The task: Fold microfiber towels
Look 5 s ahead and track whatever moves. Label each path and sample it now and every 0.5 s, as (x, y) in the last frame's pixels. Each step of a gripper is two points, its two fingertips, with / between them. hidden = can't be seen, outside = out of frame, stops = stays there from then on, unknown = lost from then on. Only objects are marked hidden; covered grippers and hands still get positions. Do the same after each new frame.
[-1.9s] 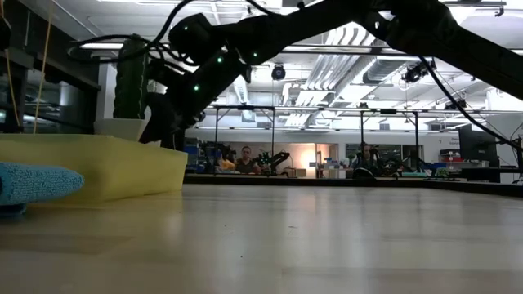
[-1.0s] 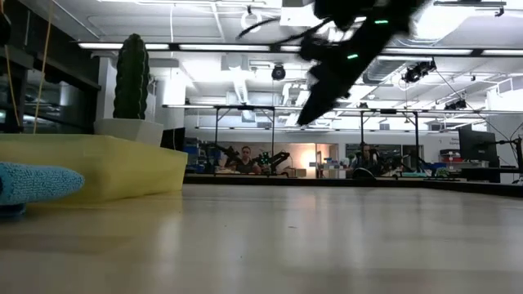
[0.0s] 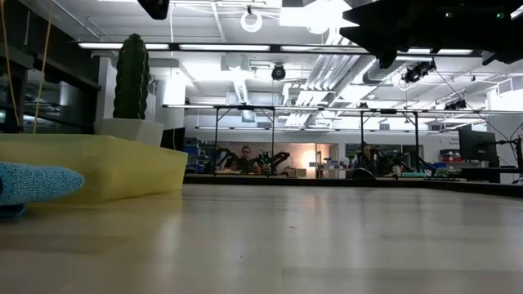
gray microfiber towel: hidden hidden hidden hidden hidden hidden (505, 197) (413, 181) (373, 175) (334, 168) (302, 163)
robot's left gripper: outside outside (221, 11)/outside (221, 14)/outside (221, 14)/outside (221, 14)/outside (221, 14)/outside (220, 16)/outside (220, 15)/outside (262, 60)/(264, 49) (298, 152)/(306, 159)
robot's right gripper: (343, 17)/(340, 30) (343, 19)/(340, 33) (348, 46)/(339, 62) outside/(519, 110) outside outside (448, 193)/(447, 192) (315, 120)/(315, 120) (305, 43)/(305, 43) (304, 92)/(304, 92) (298, 89)/(298, 89)

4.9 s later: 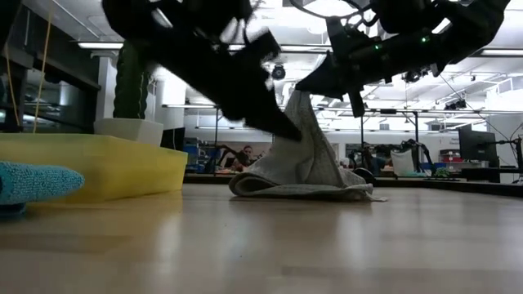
gray microfiber towel: (302, 163) (302, 163) (302, 163) (304, 169) (301, 178) (301, 180) (301, 180) (301, 179) (301, 160) (305, 138) (314, 112)
robot's left gripper: (295, 138)/(302, 143) (299, 169)/(309, 178) (305, 171)/(306, 172) (284, 160)/(284, 160) (280, 163)/(280, 163) (281, 162)/(281, 162) (280, 163)/(280, 163) (280, 163)/(280, 163) (276, 155)/(276, 155) (254, 21)/(254, 21) outside
robot's right gripper: (298, 89)/(298, 89) (296, 84)/(296, 84) (296, 82)/(296, 82) (300, 96)/(304, 102) (308, 88)/(316, 98) (350, 160)/(357, 169) (329, 170)/(337, 181) (328, 180)/(333, 186) (332, 168)/(332, 168) (359, 75)/(360, 75) (401, 36)/(401, 36)

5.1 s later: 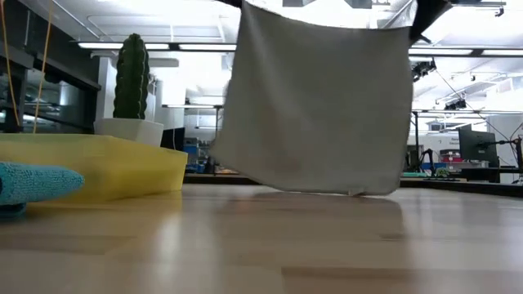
gray microfiber towel: (317, 105) (318, 97) (317, 100) (315, 112) (314, 131) (322, 146) (336, 161) (355, 168) (356, 165) (347, 166) (346, 171)
robot's left gripper: (238, 2)/(238, 2) (232, 4)/(232, 4) (234, 31)/(234, 31) (228, 51)/(228, 51) (228, 81)/(228, 81) (226, 94)/(226, 94) (203, 120)/(203, 120) (182, 132)/(182, 132) (201, 119)/(201, 119) (209, 138)/(209, 138) (214, 161)/(214, 161)
robot's right gripper: (413, 39)/(413, 39) (419, 39)/(419, 39) (405, 34)/(405, 34) (396, 47)/(396, 47) (398, 75)/(398, 75) (422, 91)/(422, 91) (470, 130)/(470, 130) outside (514, 110)/(514, 110) (459, 127)/(459, 127) (437, 125)/(437, 125)

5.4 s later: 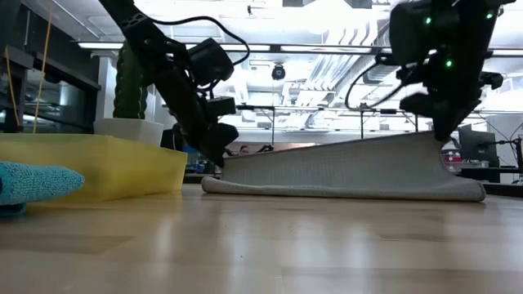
gray microfiber towel: (345, 176) (339, 180) (347, 183) (345, 189) (345, 189) (345, 189) (345, 189) (344, 189) (343, 189) (331, 189) (331, 189)
robot's left gripper: (220, 163)/(220, 163) (221, 163)/(221, 163) (224, 159)/(226, 160) (233, 133)/(239, 135) (240, 153)/(247, 150) (249, 176)/(258, 174) (241, 179)/(247, 178) (240, 184)/(243, 183) (236, 173)/(236, 173) (227, 174)/(227, 174) (219, 168)/(224, 170)
robot's right gripper: (444, 138)/(444, 138) (449, 155)/(449, 155) (448, 153)/(449, 152) (431, 148)/(440, 136) (411, 145)/(423, 135) (403, 145)/(414, 136) (394, 145)/(405, 136) stops

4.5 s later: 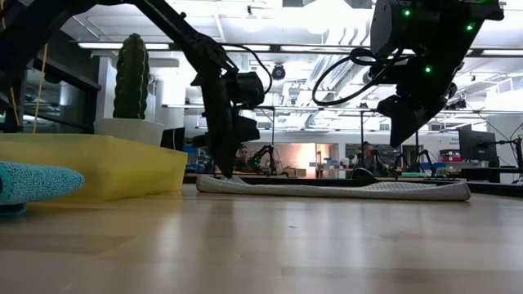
gray microfiber towel: (331, 189) (331, 189) (331, 189) (329, 190) (320, 190) stops
robot's left gripper: (227, 174)/(227, 174) (219, 168)/(224, 170) (225, 178)/(229, 178) (218, 190)/(221, 193) (209, 193)/(211, 196) (213, 187)/(215, 189) stops
robot's right gripper: (394, 145)/(405, 137) (395, 146)/(406, 137) (401, 151)/(411, 143) (412, 160)/(421, 152) (408, 185)/(423, 178) (430, 182)/(445, 172) (392, 186)/(407, 183) (364, 173)/(377, 172) (362, 170)/(371, 170) (350, 150)/(358, 153) (378, 163)/(382, 168)

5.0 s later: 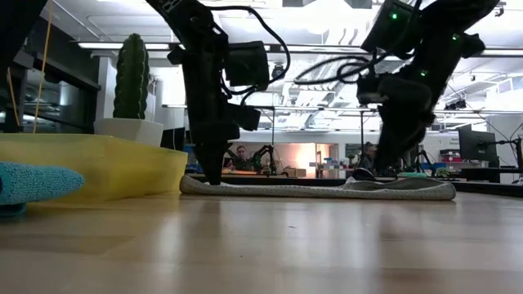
robot's left gripper: (215, 184)/(217, 187) (215, 184)/(217, 187) (215, 184)/(217, 187) (215, 184)/(217, 187) (215, 184)/(217, 187) (215, 184)/(217, 187) (213, 185)/(215, 188) (213, 185)/(215, 188) (215, 185)/(215, 188) (223, 125)/(222, 126) (218, 158)/(209, 164)
robot's right gripper: (378, 163)/(382, 168) (362, 173)/(367, 179) (350, 176)/(356, 180) (356, 181)/(360, 182) (361, 177)/(363, 176) (407, 166)/(409, 163) (393, 179)/(396, 175) (407, 190)/(407, 189) (408, 176)/(411, 173) (391, 150)/(397, 151) (391, 143)/(393, 146)

